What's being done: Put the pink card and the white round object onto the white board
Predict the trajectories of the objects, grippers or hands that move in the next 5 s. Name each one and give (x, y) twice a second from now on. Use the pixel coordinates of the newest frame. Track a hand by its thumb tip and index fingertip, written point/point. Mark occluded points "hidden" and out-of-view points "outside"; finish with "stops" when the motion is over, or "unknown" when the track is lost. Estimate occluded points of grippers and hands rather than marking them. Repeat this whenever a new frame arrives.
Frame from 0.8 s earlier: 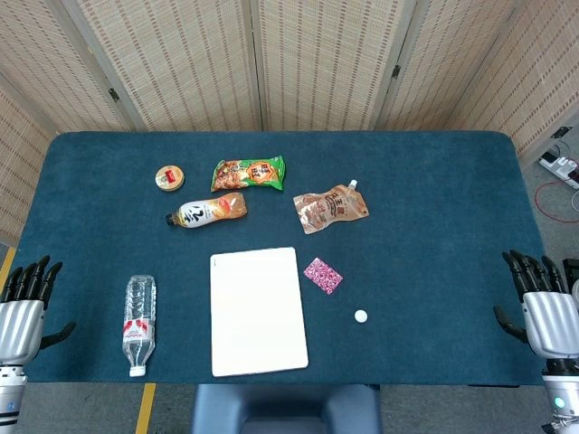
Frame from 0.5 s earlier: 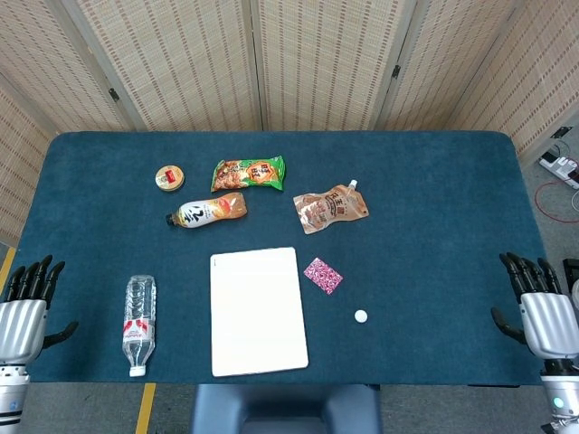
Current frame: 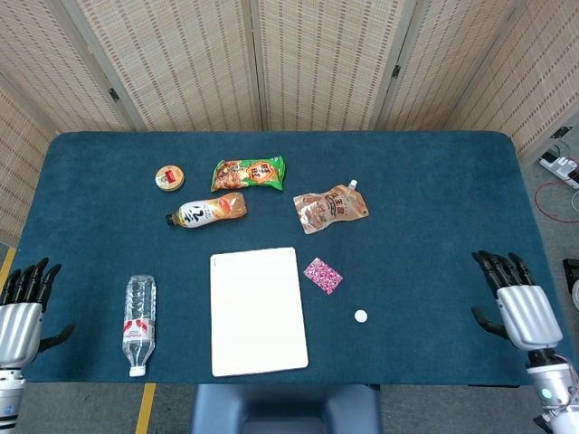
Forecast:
pink patterned card: (323, 276) (323, 276) (323, 276) (323, 276) (323, 276) (322, 275) (320, 273) (316, 273) (288, 282) (273, 285) (272, 284)
left robot hand: (73, 325)/(60, 265) (67, 329)/(51, 268) (63, 332)/(47, 270) (61, 332)/(43, 271) (61, 332)/(43, 272) (61, 333)/(42, 272) (61, 334)/(42, 272) (61, 333)/(43, 272) (59, 334)/(41, 273) (59, 335)/(40, 273) (64, 333)/(47, 272)
right robot hand: (473, 308)/(473, 253) (404, 292)/(381, 248) (356, 287)/(330, 252) (339, 288)/(316, 260) (334, 285)/(311, 262) (330, 283)/(307, 263) (328, 280)/(305, 260) (324, 280)/(300, 259) (295, 288)/(270, 268) (299, 287)/(272, 265) (336, 299)/(312, 276)

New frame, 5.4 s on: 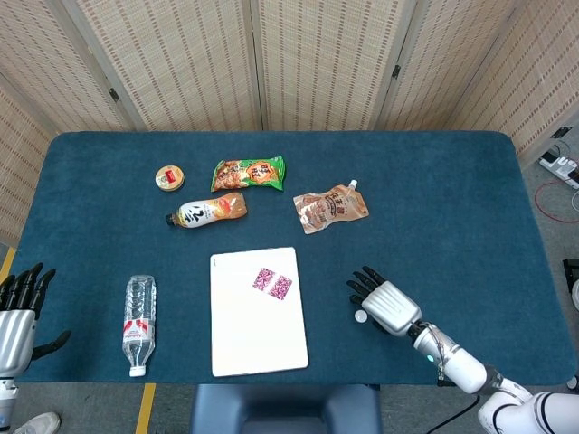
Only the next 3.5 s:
white round disc: (361, 316) (361, 316) (361, 316) (361, 316) (354, 312) (301, 282) hidden (273, 285)
left robot hand: (70, 332)/(54, 269) (67, 333)/(52, 272) (66, 334)/(50, 272) (65, 334)/(48, 272) (63, 334)/(47, 272) (61, 334)/(44, 273) (58, 336)/(41, 274) (56, 336)/(38, 275)
right robot hand: (372, 319)/(351, 297) (371, 323)/(353, 303) (368, 323)/(351, 304) (365, 323)/(350, 305) (359, 319)/(344, 301) (312, 298)/(293, 278) (283, 290)/(263, 271) (284, 284)/(261, 262)

